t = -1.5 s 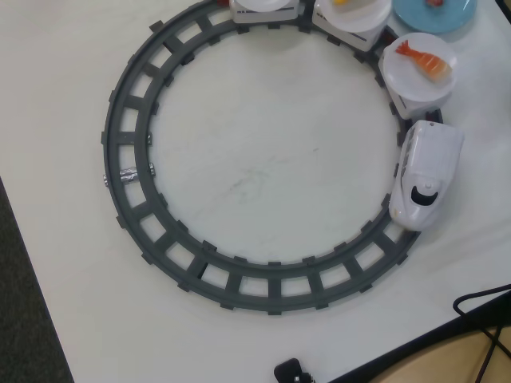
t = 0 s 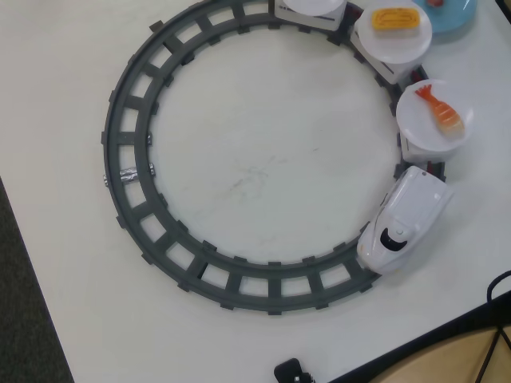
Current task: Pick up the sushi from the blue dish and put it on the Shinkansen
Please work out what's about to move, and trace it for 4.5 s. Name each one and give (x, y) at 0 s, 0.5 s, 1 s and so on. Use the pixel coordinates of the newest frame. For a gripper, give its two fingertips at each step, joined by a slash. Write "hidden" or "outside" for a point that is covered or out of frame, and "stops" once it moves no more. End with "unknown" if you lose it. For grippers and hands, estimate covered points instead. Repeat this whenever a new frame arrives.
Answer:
red and white sushi: (434, 1) (434, 1) (434, 1) hidden hidden hidden (409, 18) (409, 33) (413, 51) (420, 62)
white toy Shinkansen engine: (405, 220) (393, 233) (381, 244) (368, 255) (354, 265) (338, 272) (321, 277) (303, 281) (283, 283) (267, 284)
orange shrimp sushi: (442, 112) (443, 129) (442, 145) (439, 162) (434, 177) (426, 191) (418, 207) (409, 222) (397, 236) (386, 246)
yellow egg sushi: (395, 20) (406, 32) (416, 45) (425, 59) (432, 74) (438, 89) (440, 106) (442, 122) (442, 140) (441, 155)
train car with white plate: (434, 120) (435, 136) (434, 152) (431, 168) (426, 183) (420, 199) (411, 213) (402, 227) (389, 239) (378, 249)
train car with white plate: (393, 38) (403, 50) (412, 63) (419, 76) (426, 90) (431, 105) (435, 121) (436, 136) (434, 152) (431, 166)
train car with white plate: (311, 2) (327, 4) (342, 7) (355, 13) (369, 20) (382, 30) (393, 40) (403, 52) (412, 65) (420, 75)
robot gripper: outside outside outside outside outside outside (402, 16)/(419, 21) (402, 19)/(428, 26) (415, 16)/(443, 24) outside

